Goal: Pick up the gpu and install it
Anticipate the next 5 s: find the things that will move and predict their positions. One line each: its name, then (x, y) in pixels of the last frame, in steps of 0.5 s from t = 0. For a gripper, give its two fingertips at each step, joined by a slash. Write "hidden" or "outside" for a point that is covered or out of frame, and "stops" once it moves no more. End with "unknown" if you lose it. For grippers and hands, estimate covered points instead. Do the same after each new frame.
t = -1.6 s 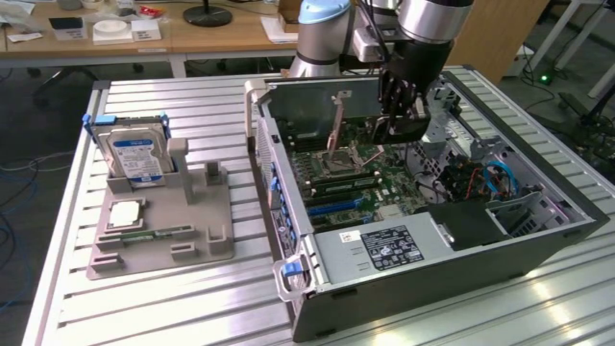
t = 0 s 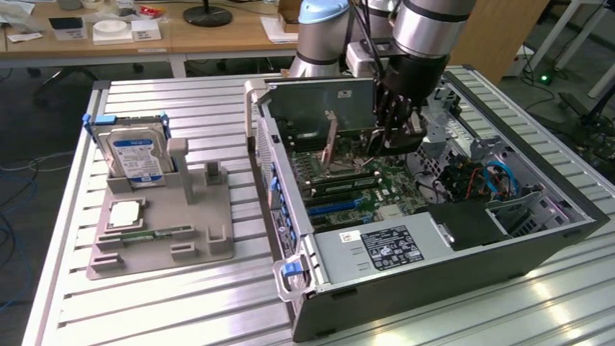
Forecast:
graphics card with metal bracket: (373, 143) (367, 148) (362, 153) (358, 158) (357, 162) (357, 164) (355, 166) (353, 169) (350, 172) (347, 175) (345, 178)
gripper: (378, 145)/(382, 153) (373, 149)/(377, 157) (368, 154)/(371, 162) (362, 158)/(365, 167) (361, 163)/(364, 172) (362, 167)/(365, 175) (360, 167)/(363, 176) (358, 169)/(361, 178) (355, 173)/(358, 181) (353, 176)/(356, 185) (350, 179)/(353, 188)

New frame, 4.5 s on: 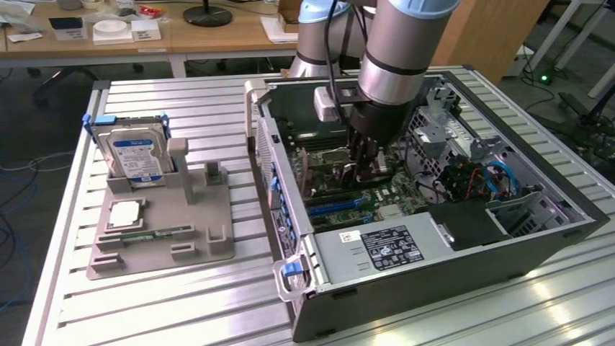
graphics card with metal bracket: (347, 175) (345, 178) (344, 180) (343, 182) (342, 183) (341, 184) (340, 186) stops
gripper: (353, 176)/(356, 185) (350, 179)/(353, 188) (349, 182)/(352, 190) (349, 184)/(352, 192) (348, 185)/(351, 194) (347, 187)/(350, 196) (346, 189)/(349, 197) (344, 190)/(346, 199) stops

